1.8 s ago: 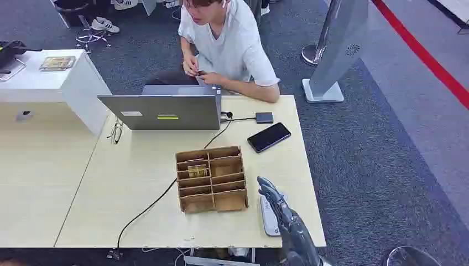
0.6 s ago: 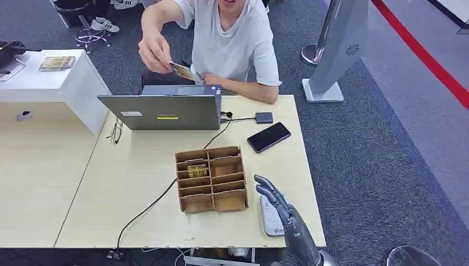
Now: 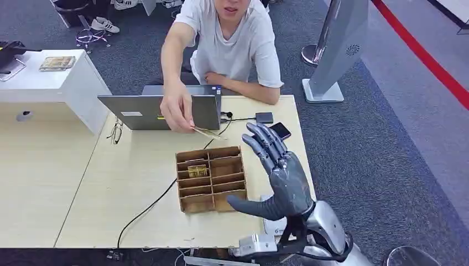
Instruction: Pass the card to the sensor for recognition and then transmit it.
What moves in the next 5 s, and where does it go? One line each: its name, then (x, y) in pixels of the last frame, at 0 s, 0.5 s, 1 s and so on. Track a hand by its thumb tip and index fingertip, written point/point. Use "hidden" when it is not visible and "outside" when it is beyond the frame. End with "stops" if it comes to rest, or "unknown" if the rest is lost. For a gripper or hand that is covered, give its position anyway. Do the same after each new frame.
yellow printed card: (208, 133) (230, 143) (244, 149) (246, 143) (244, 139) (235, 149) (223, 179) (238, 211) (249, 211) (253, 191) (254, 181)
robot hand: (228, 199)/(243, 137) (243, 175)/(246, 119) (251, 160)/(248, 108) (252, 153)/(249, 117) (251, 143)/(247, 134) (244, 147)/(239, 142) (235, 171)/(229, 169) (247, 200)/(241, 199) (258, 202)/(252, 196) (261, 185)/(257, 177) (262, 175)/(258, 168)
human hand on the left: (193, 124)/(191, 131) (214, 137)/(213, 144) (227, 144)/(227, 151) (230, 139)/(230, 146) (229, 131)/(227, 144) (214, 106)/(211, 125) (179, 42)/(173, 47) (162, 77)/(153, 80) (166, 83)/(158, 85) stops

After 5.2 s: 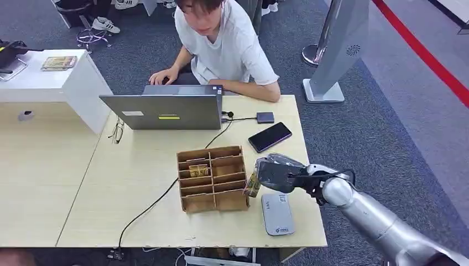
yellow printed card: (254, 181) (276, 181) (288, 188) (285, 200) (280, 207) (274, 204) (271, 200) (268, 197) (264, 189) (259, 178) (240, 165)
robot hand: (262, 176)/(258, 168) (282, 175)/(277, 166) (293, 181)/(288, 172) (289, 189)/(283, 181) (284, 195)/(277, 187) (277, 193)/(269, 186) (273, 190)/(266, 183) (271, 186)/(263, 180) (268, 180)/(260, 173) (264, 170)/(258, 162) (248, 161)/(242, 154)
human hand on the left: (166, 84)/(158, 85) (167, 84)/(158, 85) (167, 84)/(158, 85) (167, 84)/(158, 85) (167, 84)/(158, 85) (167, 84)/(158, 85) (167, 84)/(158, 85) (180, 81)/(173, 86) (197, 80)/(190, 88) (198, 84)/(191, 92) (195, 78)/(189, 87)

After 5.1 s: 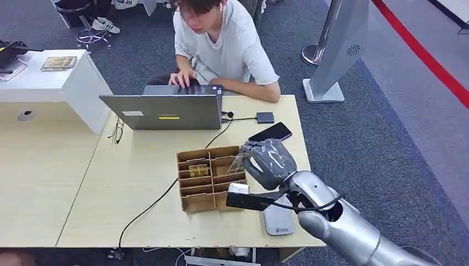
yellow printed card: (237, 163) (216, 162) (211, 142) (214, 120) (210, 113) (189, 92) (175, 60) (190, 67) (206, 73) stops
robot hand: (245, 160)/(240, 153) (229, 158)/(224, 153) (222, 144)/(216, 136) (224, 123)/(222, 115) (217, 117)/(215, 107) (201, 131)/(201, 101) (193, 156)/(201, 97) (206, 184)/(215, 118) (218, 212)/(229, 138) (226, 226)/(230, 155) (229, 233)/(228, 164)
human hand on the left: (195, 77)/(188, 86) (182, 63)/(171, 72) (186, 85)/(187, 108) (188, 93)/(209, 119) (199, 100)/(212, 117) (190, 85)/(186, 96) (178, 52)/(167, 67) (189, 63)/(179, 77) (199, 75)/(190, 88) (199, 77)/(191, 89) (197, 79)/(190, 90)
human hand on the right: (213, 79)/(210, 82) (213, 78)/(210, 82) (213, 77)/(210, 81) (213, 77)/(210, 81) (212, 77)/(209, 81) (213, 77)/(210, 81) (212, 76)/(209, 80) (210, 73)/(206, 79) (207, 70)/(203, 77) stops

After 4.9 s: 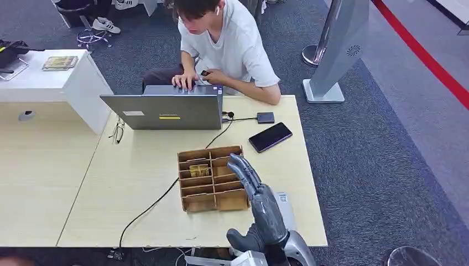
robot hand: (229, 232)/(229, 164) (227, 235)/(228, 167) (196, 241)/(207, 176) (200, 237)/(207, 177) (204, 232)/(208, 178) (206, 229)/(208, 179) (199, 229)/(198, 179) (193, 229)/(187, 179) (190, 230)/(183, 179) (189, 228)/(181, 179) (198, 226)/(188, 181)

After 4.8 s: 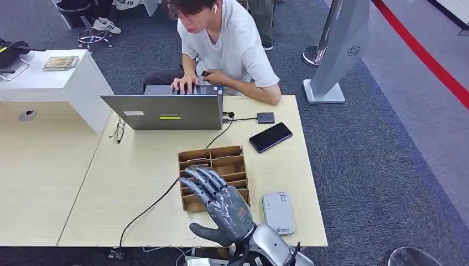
pale printed card: hidden hidden hidden hidden hidden hidden hidden hidden (232, 188) (231, 170) (230, 162)
robot hand: (191, 226)/(181, 179) (210, 227)/(198, 185) (221, 225)/(210, 185) (227, 218)/(217, 179) (230, 210)/(221, 171) (234, 206)/(227, 177) (234, 201)/(231, 186) (232, 198)/(228, 187) (230, 193)/(227, 184) (232, 178)/(229, 170) (231, 171)/(228, 163)
human hand on the left: (198, 82)/(190, 93) (198, 81)/(190, 91) (199, 78)/(191, 89) (199, 78)/(191, 89) (198, 80)/(189, 91) (196, 78)/(188, 90) (197, 77)/(190, 87) (199, 77)/(195, 85) (201, 76)/(199, 83) (200, 76)/(199, 83) (198, 65)/(196, 75)

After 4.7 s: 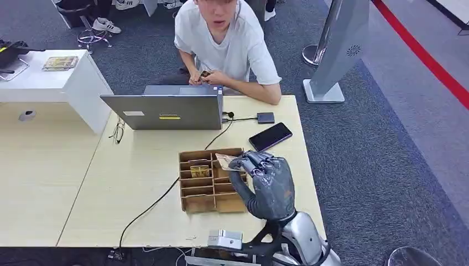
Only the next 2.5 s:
pale printed card: (231, 163) (229, 161) (226, 159) (219, 142) (211, 125) (206, 115)
robot hand: (233, 172)/(230, 164) (230, 170)/(227, 162) (227, 168)/(224, 160) (218, 150)/(215, 141) (209, 132)/(205, 121) (203, 120)/(200, 109)
human hand on the left: (200, 76)/(199, 83) (196, 58)/(195, 70) (192, 40)/(191, 57) (191, 66)/(194, 81) (190, 92)/(197, 106) (189, 107)/(199, 121)

